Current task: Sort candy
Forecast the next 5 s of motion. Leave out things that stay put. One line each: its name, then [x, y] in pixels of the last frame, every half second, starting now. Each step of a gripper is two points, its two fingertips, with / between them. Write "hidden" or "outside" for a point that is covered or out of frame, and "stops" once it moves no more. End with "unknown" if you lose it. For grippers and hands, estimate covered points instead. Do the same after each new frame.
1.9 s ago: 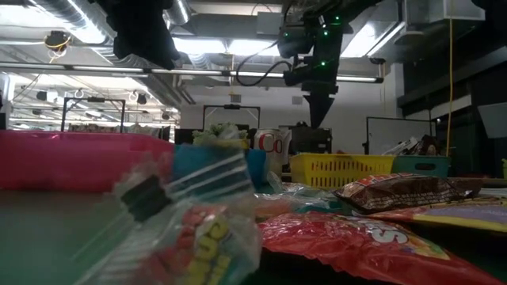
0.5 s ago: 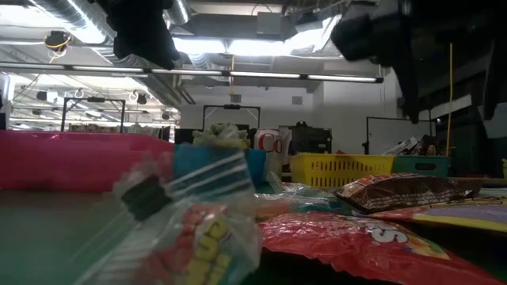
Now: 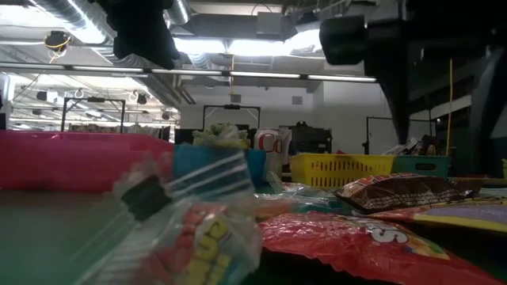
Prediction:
small blue and white wrapped candy: hidden hidden hidden hidden hidden hidden hidden [440, 179] [386, 131] [338, 119] [328, 131]
robot's right gripper: [469, 142]/[400, 136] [474, 191]/[409, 185] [452, 193]/[399, 191] [409, 187]/[372, 185] [405, 186]/[370, 182] [400, 184]/[379, 182] [394, 183]/[393, 183] [425, 184]/[424, 185] [390, 119]/[390, 119] [336, 113]/[336, 113] [331, 123]/[330, 123]

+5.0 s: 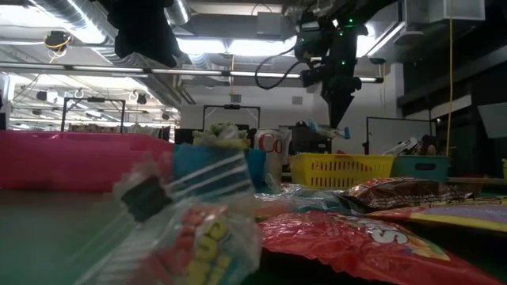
brown candy packet: [406, 196] [406, 196] [406, 196] [406, 196] [406, 195] [404, 190] [410, 161] [415, 106] [418, 104] [405, 114] [392, 118]
robot's left gripper: [176, 65]/[180, 56] [176, 65]/[180, 56] [176, 65]/[179, 56] [173, 61]/[176, 51] [173, 61]/[176, 51] [173, 61]/[176, 51] [173, 59]/[176, 50] [200, 34]/[199, 22] [216, 68]/[216, 58] [231, 67]/[232, 56] [234, 57]/[233, 44]
robot's right gripper: [331, 123]/[330, 123] [347, 120]/[345, 122] [380, 76]/[366, 88] [452, 48]/[418, 72] [445, 113]/[405, 120] [452, 201]/[411, 194] [454, 219]/[433, 214] [468, 136]/[457, 136] [433, 115]/[429, 114] [416, 123]/[414, 122] [405, 128]/[403, 126]

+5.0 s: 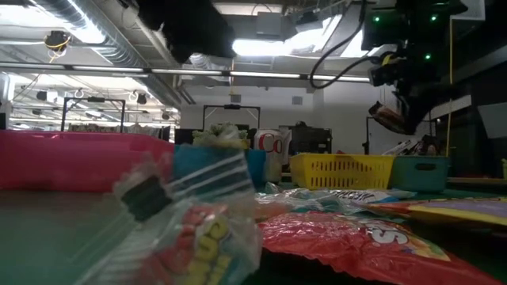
orange hard candy in clear wrapper: [268, 208] [268, 208] [268, 208] [267, 208] [265, 208] [260, 207] [260, 149] [221, 132] [172, 124] [124, 116] hidden
robot's left gripper: [234, 57]/[233, 44] [271, 38]/[266, 16] [285, 81]/[282, 63] [282, 140]/[270, 129] [262, 205]/[237, 218] [246, 218]/[230, 226] [250, 168]/[243, 169] [223, 73]/[219, 70] [121, 102]/[118, 101] [122, 107]/[121, 106] [137, 103]/[138, 100]
robot's right gripper: [405, 128]/[403, 126] [407, 130]/[400, 124] [407, 130]/[400, 124] [407, 130]/[400, 125] [409, 131]/[401, 127] [409, 131]/[401, 127] [411, 131]/[402, 127] [380, 95]/[374, 101] [325, 12]/[310, 33] [347, 44]/[313, 67] [328, 150]/[292, 157]

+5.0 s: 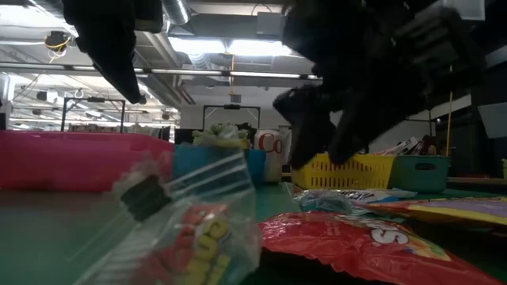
teal hard candy in clear wrapper: [325, 203] [320, 201] [306, 189] [240, 141] [185, 92] [158, 102] [132, 112] hidden hidden hidden hidden
robot's left gripper: [137, 103]/[138, 100] [144, 100]/[145, 96] [154, 95]/[156, 89] [179, 62]/[179, 47] [150, 37]/[142, 12] [145, 31]/[134, 5] [145, 31]/[134, 5] [146, 32]/[136, 6] outside outside [161, 63]/[50, 7]
robot's right gripper: [328, 150]/[292, 157] [336, 192]/[302, 192] [320, 194]/[319, 194] [245, 134]/[244, 134] [198, 85]/[198, 85] [160, 94]/[160, 94] [143, 94]/[145, 94] [143, 103]/[153, 103] [193, 62]/[198, 64] [265, 9]/[264, 16] [291, 11]/[288, 18]

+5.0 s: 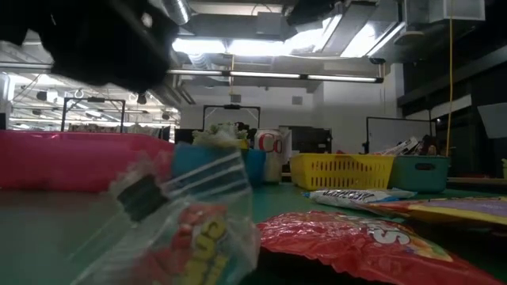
Jolly Rancher candy in clear printed wrapper: [181, 230] [181, 230] [181, 230] [181, 230] [181, 230] [190, 245] [212, 255] [234, 219] [208, 64] [160, 24] [119, 80]
red Skittles packet: [358, 246] [358, 246] [358, 246] [358, 246] [358, 246] [353, 246] [346, 246] [337, 246] stops
robot's left gripper: [161, 63]/[50, 7] [201, 192]/[120, 217] [200, 206]/[109, 231] [203, 213]/[111, 230] [206, 175]/[92, 178] [256, 169]/[122, 184] outside [259, 200]/[223, 204] [261, 46]/[253, 39] [182, 46]/[178, 43] [133, 90]/[131, 91]
robot's right gripper: [291, 11]/[288, 18] [292, 13]/[289, 20] [292, 13]/[289, 20] [294, 15]/[291, 22] [300, 21]/[296, 27] [302, 23]/[298, 29] [302, 23]/[298, 29] [302, 23]/[298, 29] [303, 21]/[298, 28] [310, 19]/[303, 28] [340, 64]/[331, 71]

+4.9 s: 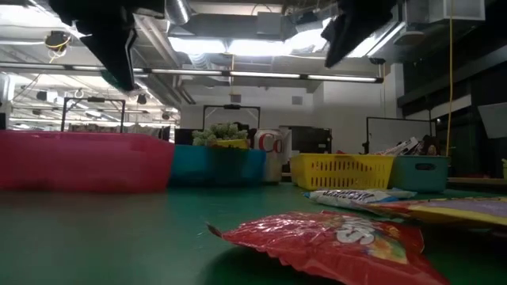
small blue and white wrapped candy: [395, 194] [395, 194] [395, 194] [394, 192] [391, 186] [377, 171] [363, 156] [345, 138] [317, 115] [321, 124] hidden
robot's left gripper: [131, 90]/[129, 90] [149, 89]/[149, 89] [159, 86]/[160, 84] [165, 83]/[167, 80] [165, 83]/[167, 80] [165, 83]/[167, 80] [165, 83]/[167, 80] [172, 80]/[175, 75] [180, 75]/[183, 70] stops
robot's right gripper: [334, 52]/[326, 60] [376, 111]/[364, 117] [385, 157]/[369, 161] [389, 179]/[372, 178] [397, 192]/[380, 190] [399, 195]/[385, 193] [401, 193]/[386, 192] [364, 131]/[351, 134] [328, 113]/[323, 108] [331, 123]/[328, 118] [333, 120]/[327, 110]

